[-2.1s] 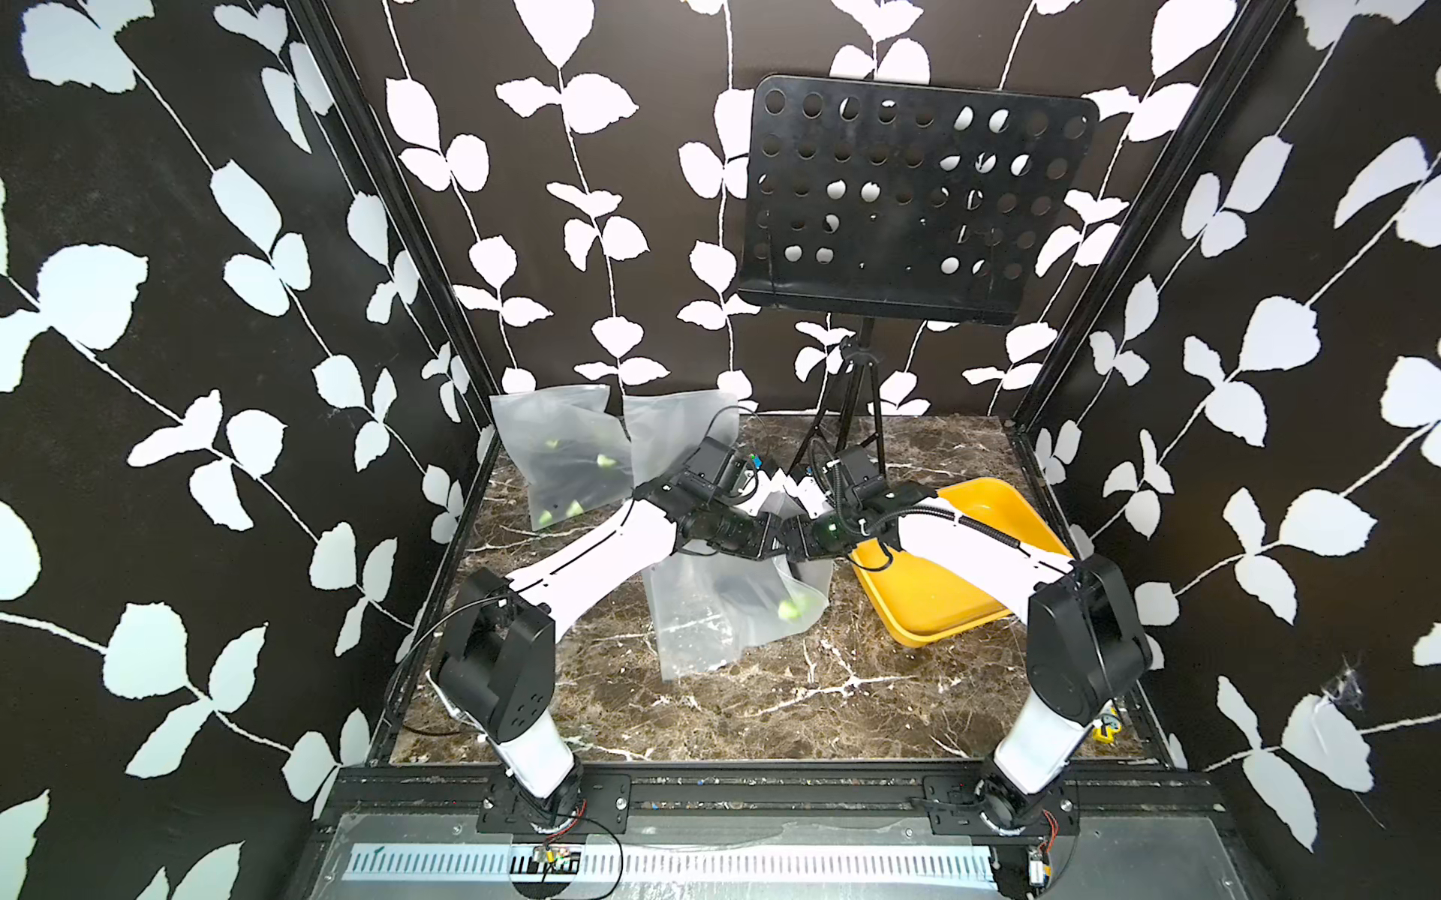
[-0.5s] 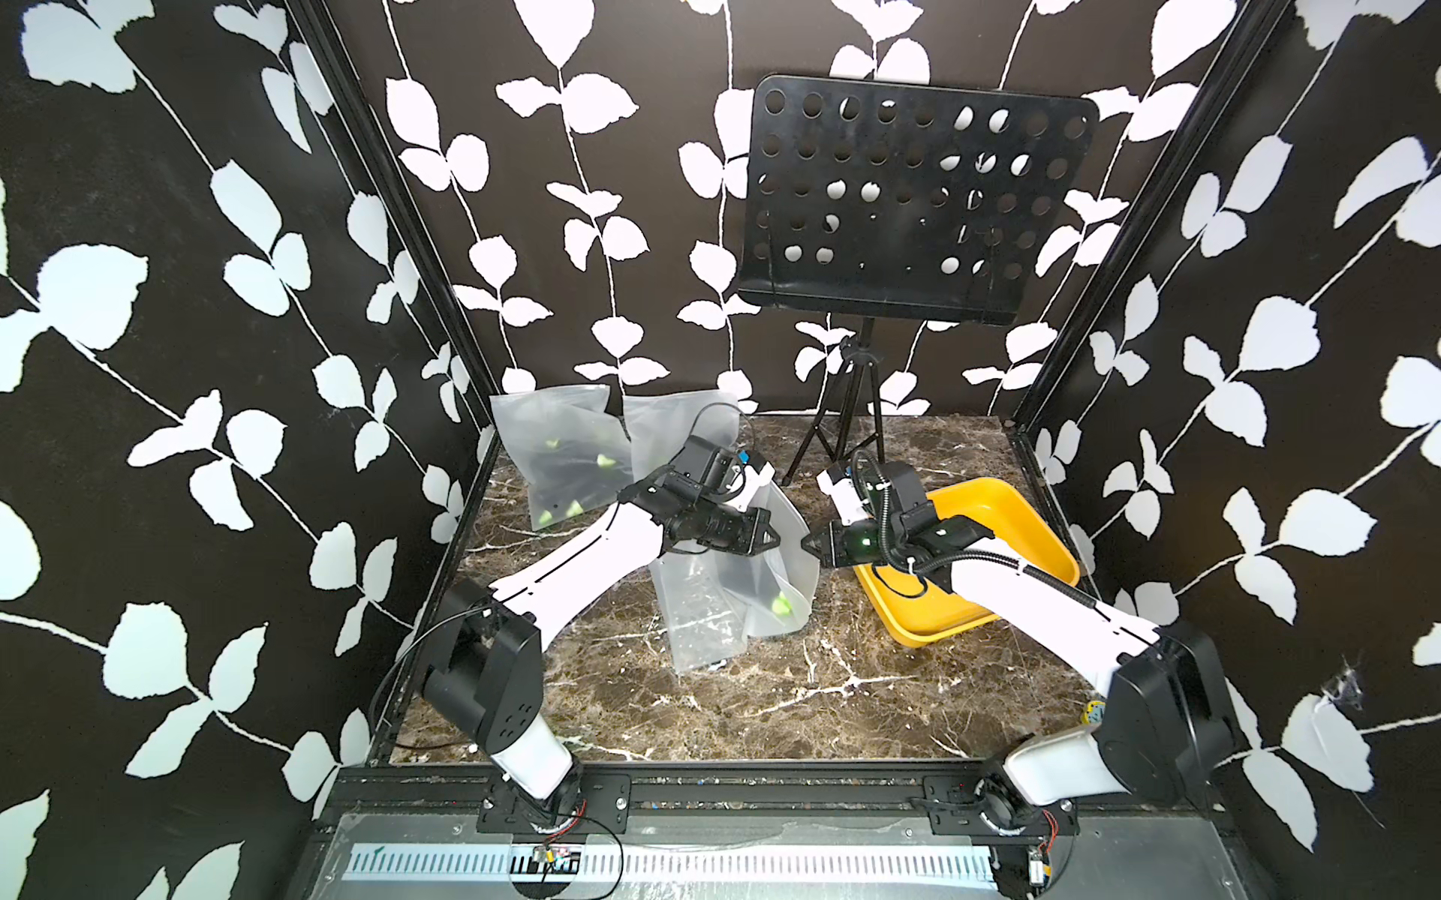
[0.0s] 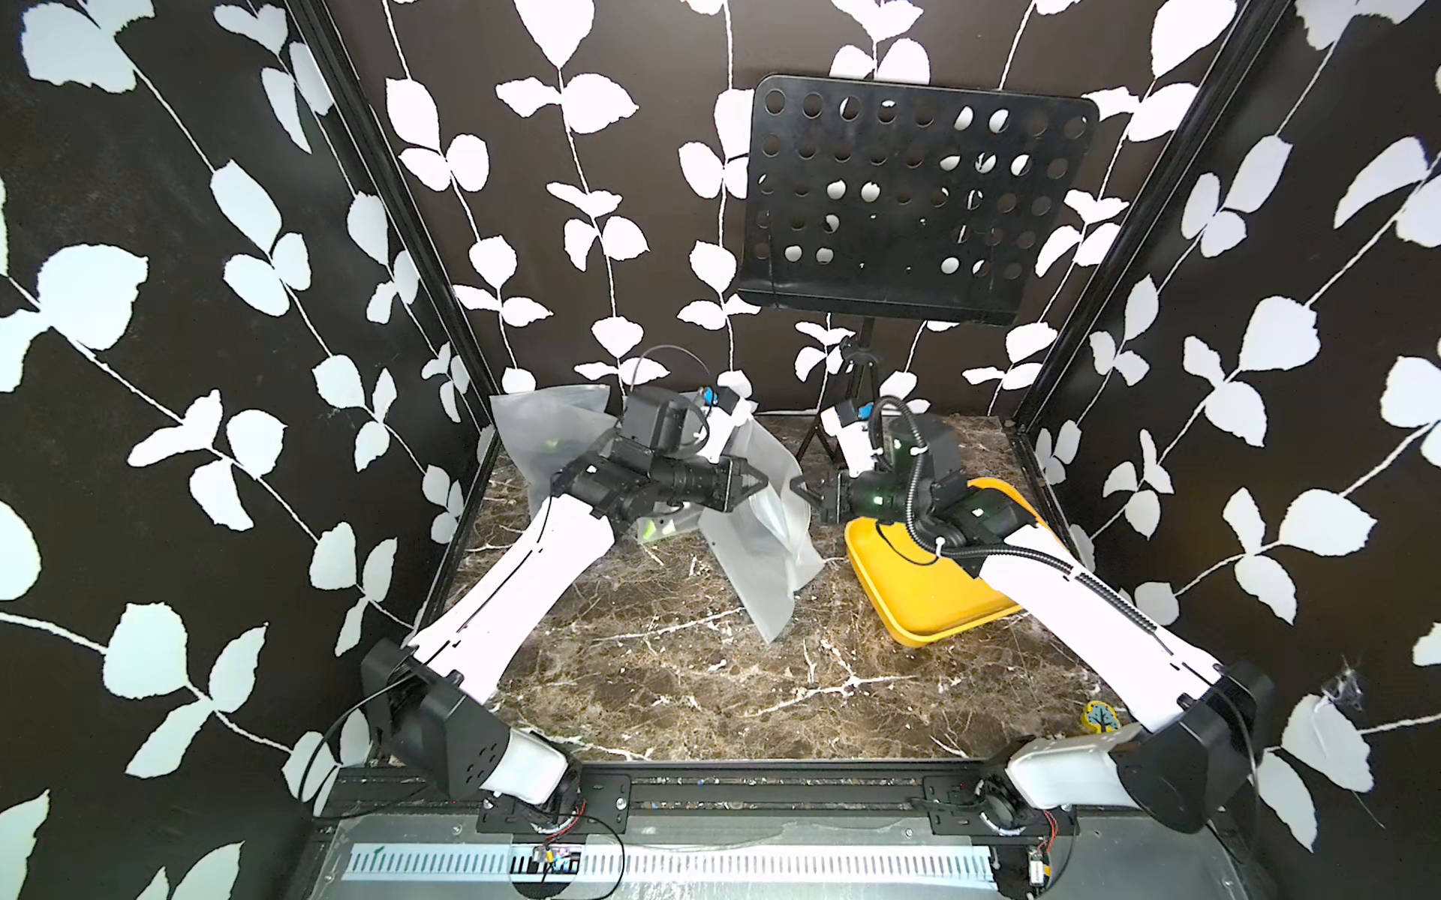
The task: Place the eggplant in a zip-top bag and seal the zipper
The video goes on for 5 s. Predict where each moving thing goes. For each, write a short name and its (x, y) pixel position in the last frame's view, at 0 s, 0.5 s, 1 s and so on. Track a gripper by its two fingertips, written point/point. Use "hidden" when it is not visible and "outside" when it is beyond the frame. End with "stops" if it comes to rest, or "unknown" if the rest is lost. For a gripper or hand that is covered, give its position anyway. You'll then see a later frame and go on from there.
translucent zip-top bag: (759, 529) (743, 495) (694, 540) (732, 571) (757, 576) (745, 587) stops
purple eggplants with green stems: (765, 562) (748, 524) (692, 555) (720, 585) (745, 587) (729, 605) (720, 609) stops
left gripper: (768, 479)/(768, 486) (756, 468)/(756, 474) (751, 480)/(751, 487) (779, 506)/(777, 513) (811, 531)/(808, 538) (822, 533)/(819, 540) (775, 505)/(769, 517) (772, 499)/(768, 518) (780, 496)/(779, 519) stops
right gripper: (790, 481)/(790, 488) (761, 463)/(761, 472) (754, 476)/(754, 485) (795, 517)/(795, 524) (824, 553)/(826, 560) (819, 556)/(822, 562) (812, 554)/(816, 564) stops

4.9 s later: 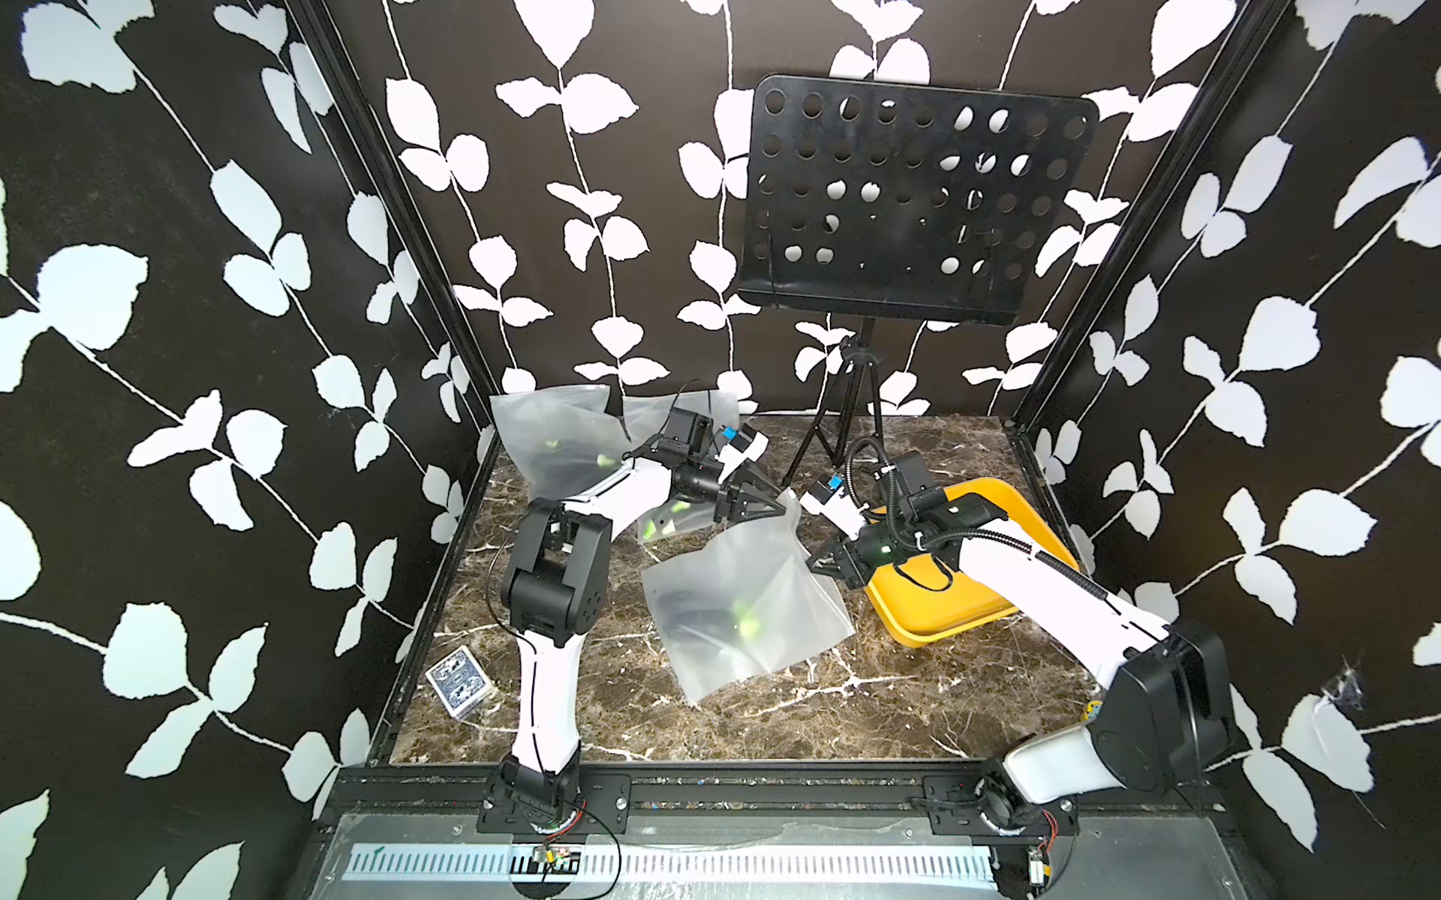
right gripper: (806, 560)/(811, 571) (817, 546)/(821, 562) (827, 532)/(832, 552) (838, 517)/(842, 542) (811, 502)/(811, 524) (790, 491)/(786, 508) (792, 497)/(788, 508) stops

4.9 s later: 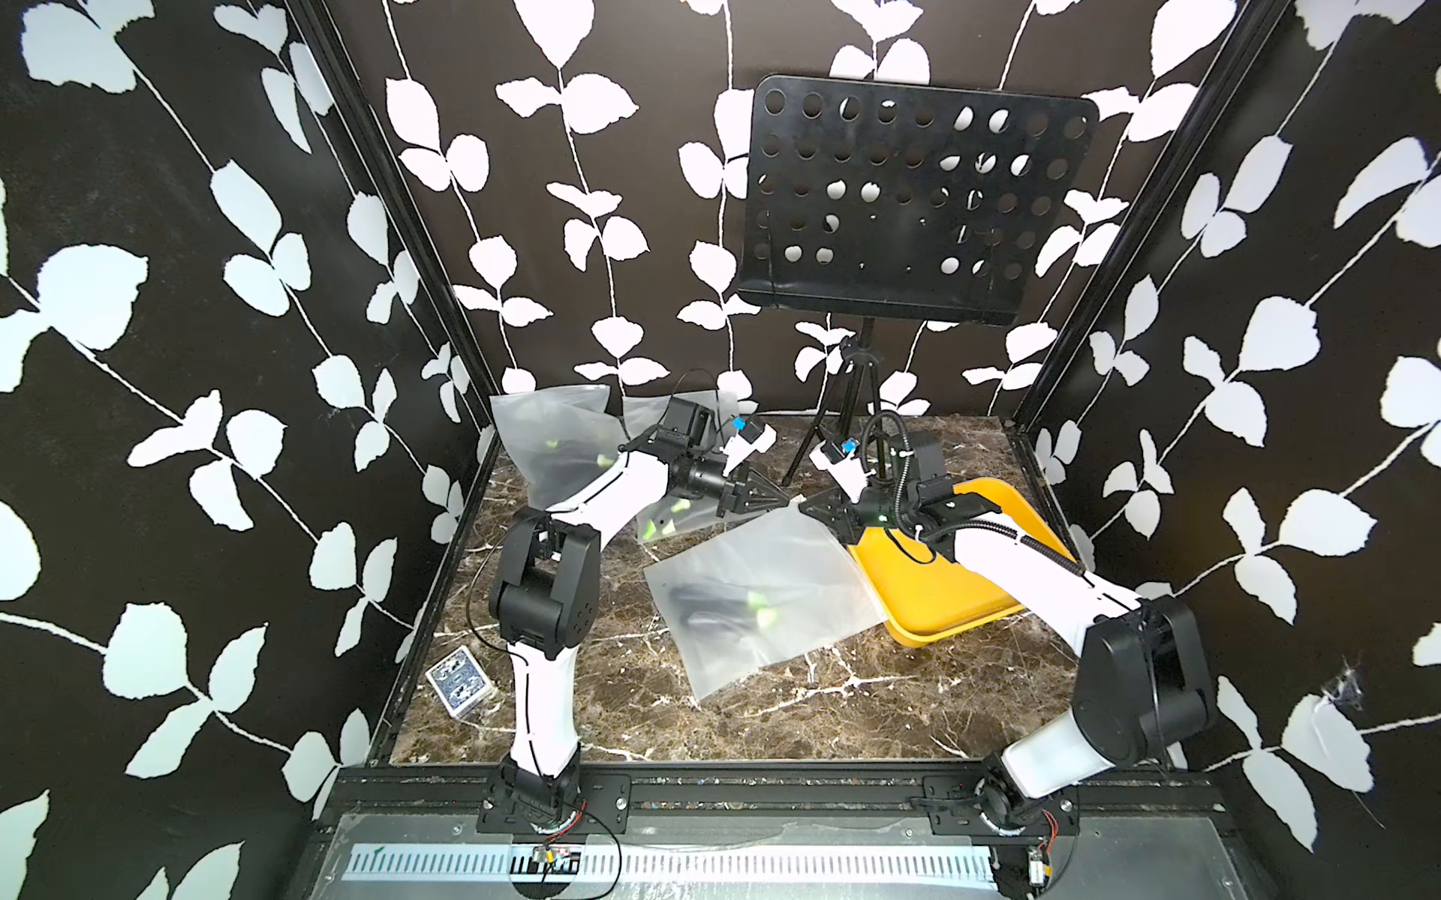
left gripper: (793, 497)/(790, 504) (791, 497)/(789, 510) (790, 497)/(788, 516) (793, 499)/(791, 515) (796, 501)/(794, 511) (796, 501)/(794, 509) (795, 500)/(793, 507) (798, 493)/(798, 500) (770, 472)/(770, 478) (788, 486)/(785, 501) (802, 500)/(797, 515)

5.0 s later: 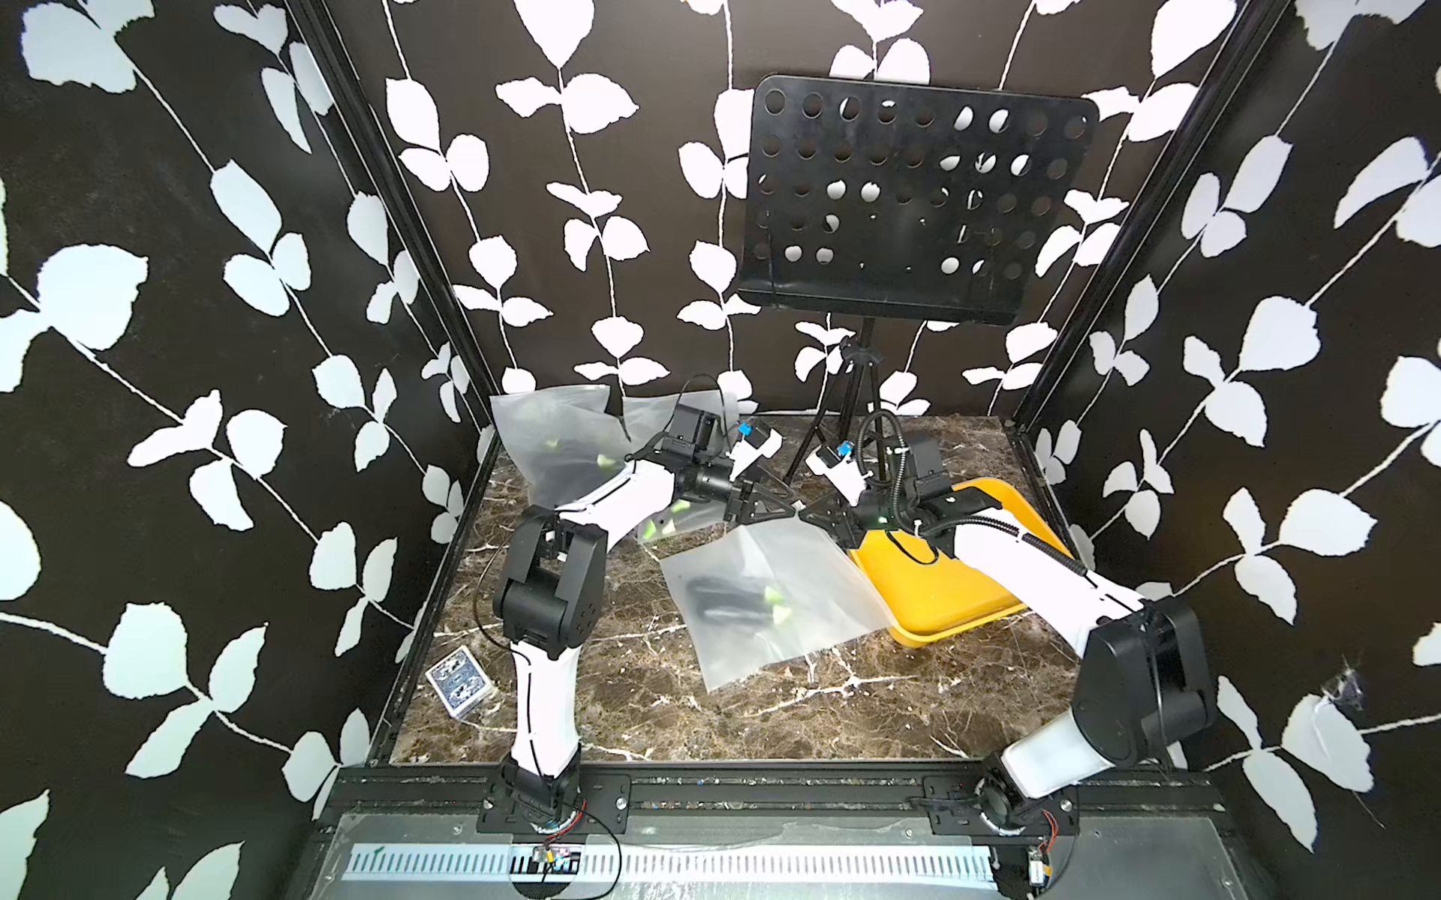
translucent zip-top bag: (775, 596) (775, 596) (773, 596) (774, 596) (775, 595) (774, 590) (761, 579) (748, 569) (744, 565) stops
left gripper: (802, 500)/(797, 515) (802, 503)/(797, 515) (802, 506)/(799, 514) (803, 505)/(801, 511) (801, 499)/(800, 506) (794, 490)/(794, 496) (770, 474)/(770, 480) (746, 458)/(746, 464) (741, 454)/(741, 461) (739, 460)/(739, 467) (736, 466)/(736, 473)
right gripper: (799, 513)/(799, 520) (796, 515)/(796, 522) (795, 514)/(795, 520) (796, 511)/(796, 518) (801, 511)/(801, 517) (811, 516)/(811, 523) (822, 531)/(822, 538) (833, 546)/(833, 553) (829, 542)/(831, 551) (838, 517)/(845, 535) (845, 522)/(853, 540)

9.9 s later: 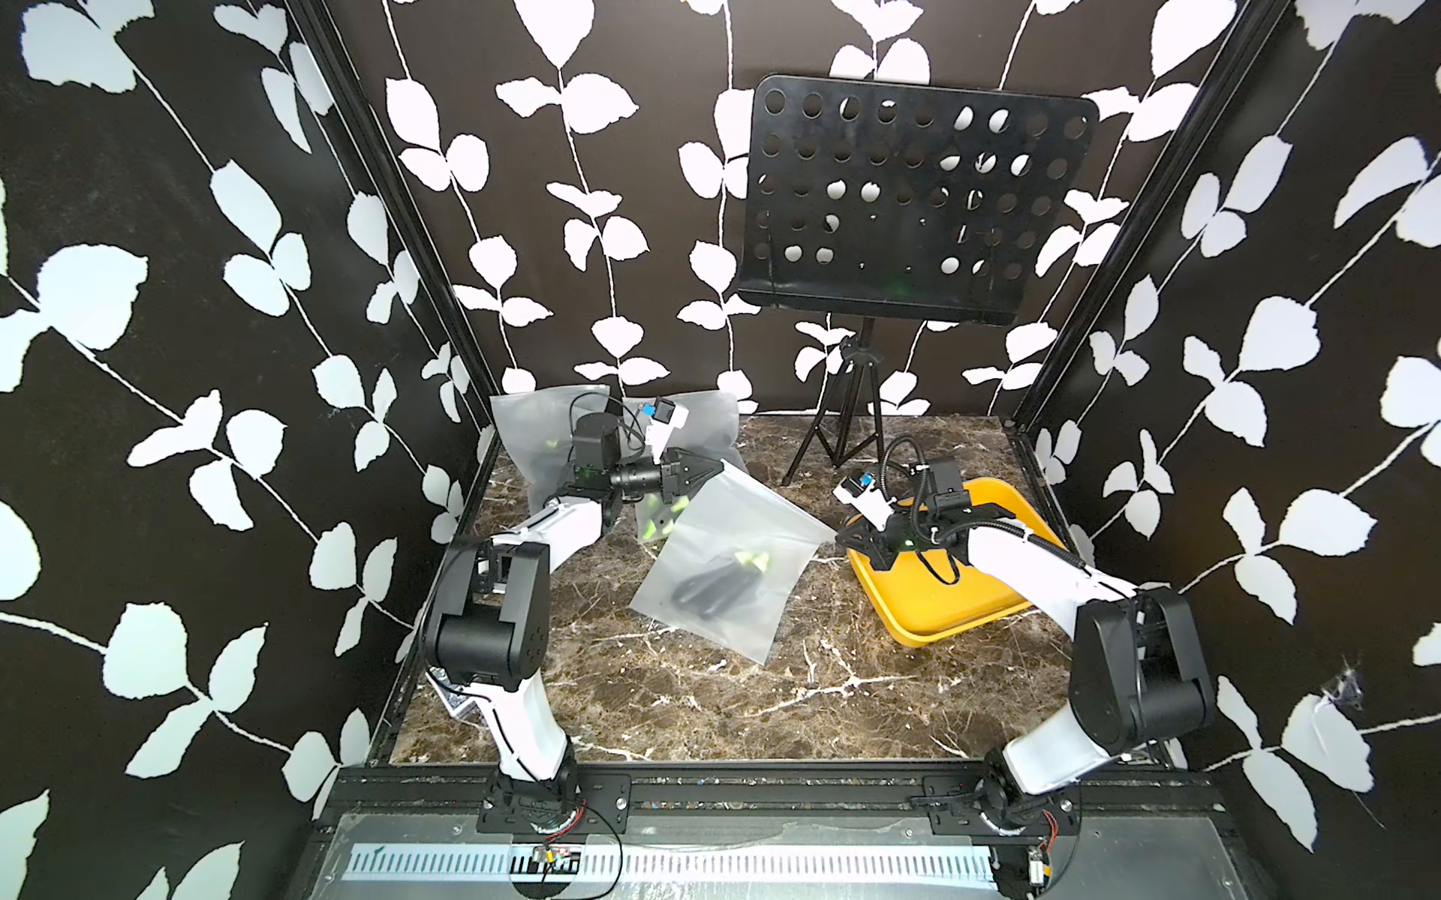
translucent zip-top bag: (729, 562) (729, 562) (723, 553) (715, 553) (699, 564) (657, 596) (648, 602) (633, 607) (610, 611) stops
purple eggplants with green stems: (720, 585) (720, 585) (714, 582) (708, 580) (697, 583) (671, 610) (662, 618) (644, 628) (616, 635) (603, 637) (603, 637)
left gripper: (723, 463)/(723, 470) (723, 463)/(723, 470) (713, 455)/(713, 462) (692, 461)/(692, 468) (652, 483)/(652, 490) (567, 535)/(567, 542) (560, 537)/(560, 544) (554, 538)/(554, 544) (545, 538)/(545, 544) (541, 521)/(544, 535) (573, 502)/(577, 530)
right gripper: (835, 535)/(835, 542) (835, 535)/(835, 542) (840, 523)/(842, 537) (847, 499)/(851, 517) (848, 477)/(855, 494) (822, 486)/(831, 502) (767, 555)/(777, 569) (720, 617)/(731, 630) (691, 648)/(699, 658) (695, 637)/(703, 646) (772, 579)/(781, 591)

